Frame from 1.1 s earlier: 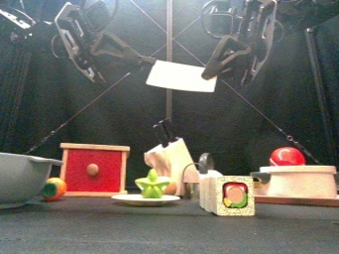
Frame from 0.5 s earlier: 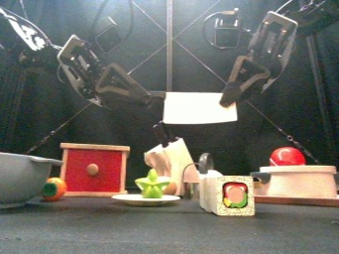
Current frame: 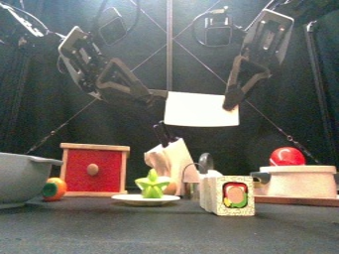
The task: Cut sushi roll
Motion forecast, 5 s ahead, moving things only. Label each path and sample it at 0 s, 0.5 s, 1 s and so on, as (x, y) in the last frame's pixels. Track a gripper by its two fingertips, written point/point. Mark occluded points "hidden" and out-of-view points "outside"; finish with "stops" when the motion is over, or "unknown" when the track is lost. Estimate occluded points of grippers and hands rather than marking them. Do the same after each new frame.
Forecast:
toy cleaver with white blade and black handle: (195, 108) (202, 137) (208, 150) (209, 153) (209, 155) (209, 156) (208, 158) (208, 166) (208, 176) (206, 182) (201, 179)
left gripper: (153, 101)/(149, 104) (155, 129)/(151, 132) (159, 143)/(155, 145) (159, 145)/(155, 148) (159, 148)/(155, 150) (159, 149)/(155, 151) (158, 152)/(155, 154) (159, 159)/(155, 161) (159, 169)/(155, 171) (157, 174)/(153, 176) (156, 171)/(152, 173)
right gripper: (227, 110)/(229, 109) (237, 140)/(239, 139) (243, 154)/(246, 153) (245, 157)/(247, 155) (245, 159)/(247, 157) (244, 159)/(246, 158) (244, 160)/(246, 159) (245, 168)/(247, 167) (247, 179)/(249, 177) (246, 184)/(248, 183) (242, 183)/(243, 181)

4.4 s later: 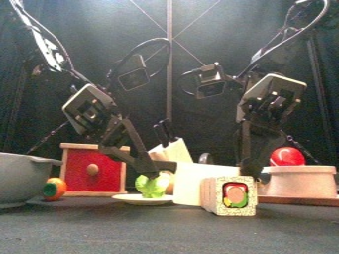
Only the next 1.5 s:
toy cleaver with white blade and black handle: (207, 182) (202, 180) (197, 177) (192, 175)
left gripper: (157, 174)/(154, 176) (156, 172)/(152, 174) (155, 170)/(151, 171) (153, 167)/(149, 169)
right gripper: (247, 185)/(249, 183) (243, 183)/(244, 182) (239, 182)/(239, 180) (235, 180)/(233, 179)

